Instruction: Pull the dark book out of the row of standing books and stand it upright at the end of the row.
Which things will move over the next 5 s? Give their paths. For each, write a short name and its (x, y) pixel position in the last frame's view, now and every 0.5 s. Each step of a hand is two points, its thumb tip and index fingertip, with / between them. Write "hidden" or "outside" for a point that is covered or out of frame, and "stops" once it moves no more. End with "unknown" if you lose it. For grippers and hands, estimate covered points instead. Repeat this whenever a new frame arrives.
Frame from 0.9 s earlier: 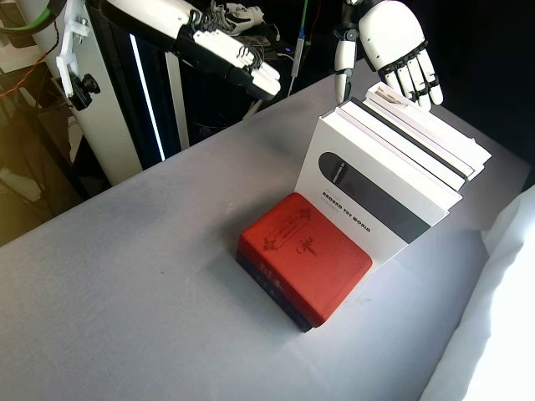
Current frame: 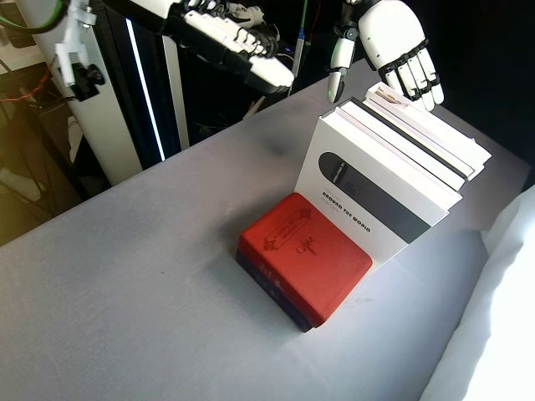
black hardcover book: (379, 175) (379, 175) (379, 175) (379, 175) (379, 175) (377, 173) (365, 162) (347, 150) (331, 141) (312, 136) (300, 138)
left robot hand: (230, 52)/(290, 77) (268, 51)/(327, 78) (304, 63)/(364, 86) (311, 70)/(371, 90) (309, 77)/(369, 97) (302, 76)/(364, 93) (283, 64)/(342, 80) (253, 58)/(314, 73) (229, 56)/(290, 70) (208, 62)/(263, 87) (197, 75)/(246, 104)
right robot hand: (333, 102)/(404, 101) (338, 103)/(406, 100) (342, 102)/(409, 101) (347, 100)/(416, 102) (343, 100)/(416, 102) (344, 100)/(416, 102) (349, 100)/(416, 102) (350, 101)/(416, 102) stops

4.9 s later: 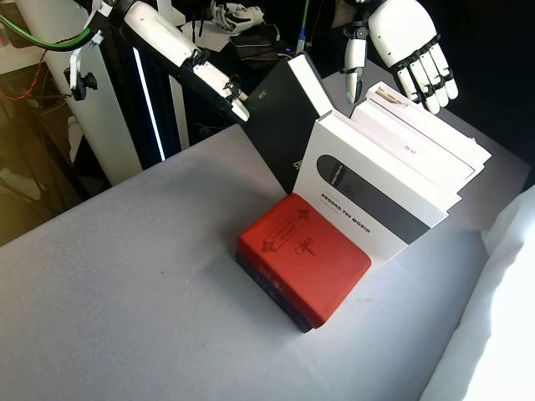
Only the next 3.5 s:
black hardcover book: (302, 137) (295, 143) (287, 153) (285, 155) stops
left robot hand: (199, 72)/(247, 100) (189, 85)/(238, 119) (181, 95)/(226, 134) (186, 94)/(234, 133) (194, 95)/(244, 133) (213, 101)/(266, 138) (227, 97)/(281, 123) (226, 99)/(283, 122)

